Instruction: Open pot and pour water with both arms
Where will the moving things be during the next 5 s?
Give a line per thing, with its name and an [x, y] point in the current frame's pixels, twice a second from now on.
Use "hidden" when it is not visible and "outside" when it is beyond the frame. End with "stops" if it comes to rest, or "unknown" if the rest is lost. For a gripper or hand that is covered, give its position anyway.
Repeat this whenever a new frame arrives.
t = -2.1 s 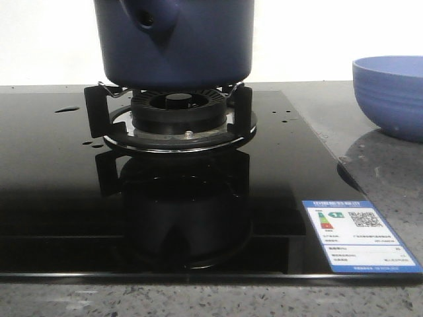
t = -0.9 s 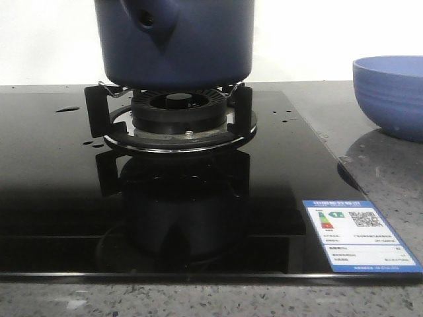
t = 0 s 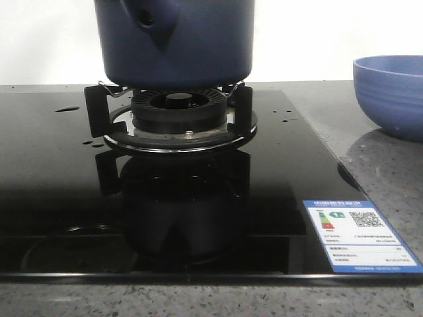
light blue bowl: [394, 97] [391, 70] [389, 54] hidden hidden hidden hidden hidden hidden hidden hidden

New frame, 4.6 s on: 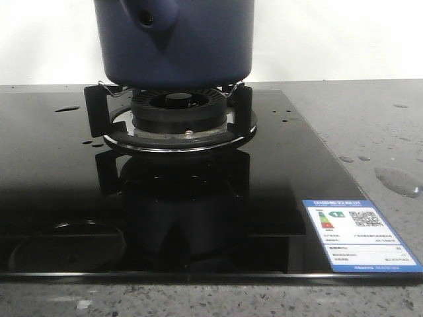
light blue bowl: hidden hidden [393, 67] [394, 74] [394, 87] [395, 100] stops

